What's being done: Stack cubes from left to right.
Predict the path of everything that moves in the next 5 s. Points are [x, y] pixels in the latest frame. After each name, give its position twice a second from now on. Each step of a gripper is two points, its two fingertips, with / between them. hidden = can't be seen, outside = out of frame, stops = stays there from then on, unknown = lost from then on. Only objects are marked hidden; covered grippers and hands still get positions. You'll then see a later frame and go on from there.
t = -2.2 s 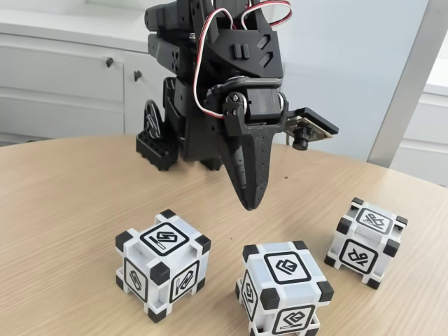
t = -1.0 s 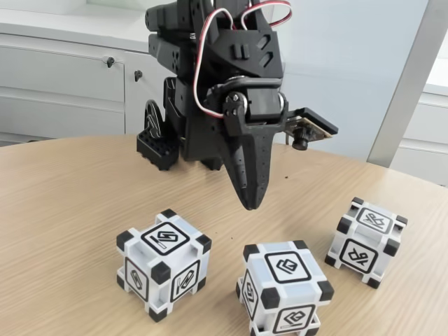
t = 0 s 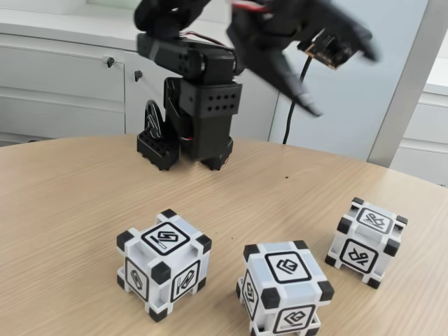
white cube with crossed-loop symbol: [366, 242] [366, 242] [366, 242] [366, 242] [366, 242] [356, 239] [347, 236] [353, 240] [360, 244] [358, 241] [353, 215]
black robot gripper: [320, 115]/[376, 60] [332, 142]/[398, 114] [345, 170]/[420, 168] [352, 191]/[435, 210] [339, 188]/[420, 209] [323, 202]/[401, 231] [313, 214]/[391, 249] [318, 225]/[397, 260] [324, 238]/[399, 272] [323, 239]/[390, 272] [319, 211]/[386, 242]

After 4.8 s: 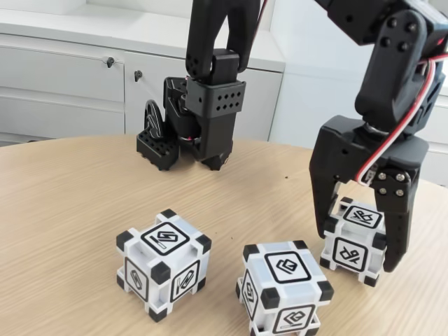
white cube with crossed-loop symbol: [357, 241] [348, 176] [256, 141] [182, 176] [179, 199] [167, 206] [157, 221] stops
white cube with heart-like symbol: [283, 293] [283, 293] [283, 293] [283, 293] [283, 293] [283, 293] [283, 293] [283, 293] [283, 293] [285, 294] [294, 298]
black robot gripper: [323, 237]/[388, 271] [314, 171]/[384, 200] [216, 145]/[271, 164] [158, 186]/[178, 210] [158, 207]/[177, 240] [149, 213]/[162, 248] [148, 208]/[170, 257] [154, 190]/[185, 241] [207, 205]/[273, 265] [251, 221]/[343, 290] [258, 243]/[341, 321]

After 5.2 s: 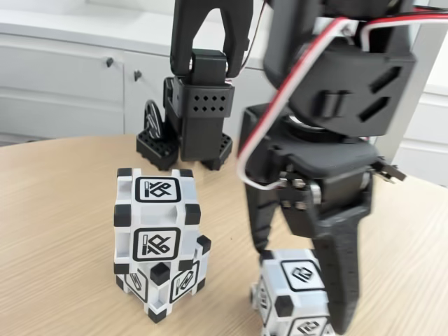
white cube with heart-like symbol: [298, 300] [298, 287] [302, 291] [352, 201] [287, 107] [195, 82] [176, 105] [181, 131] [181, 130] [182, 130] [182, 137]
black robot gripper: [261, 252]/[340, 333] [256, 282]/[316, 335] [258, 287]/[315, 335] [294, 215]/[386, 259] [223, 136]/[289, 143] [141, 110]/[153, 113] [131, 132]/[131, 143] [136, 155]/[144, 176] [137, 153]/[149, 174] [138, 150]/[155, 172] [137, 154]/[154, 181]

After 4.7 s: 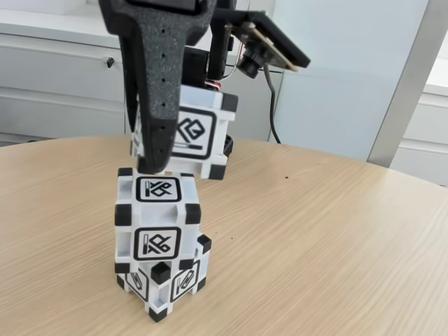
white cube with heart-like symbol: [182, 129] [181, 141] [184, 156] [188, 165] [187, 163] [185, 166] stops
black robot gripper: [138, 149]/[157, 171] [136, 158]/[153, 188] [135, 161]/[155, 198] [137, 159]/[161, 201] [143, 149]/[171, 186] [145, 132]/[173, 161] [149, 111]/[170, 117] outside outside [348, 12]/[354, 7] [312, 188]/[318, 183]

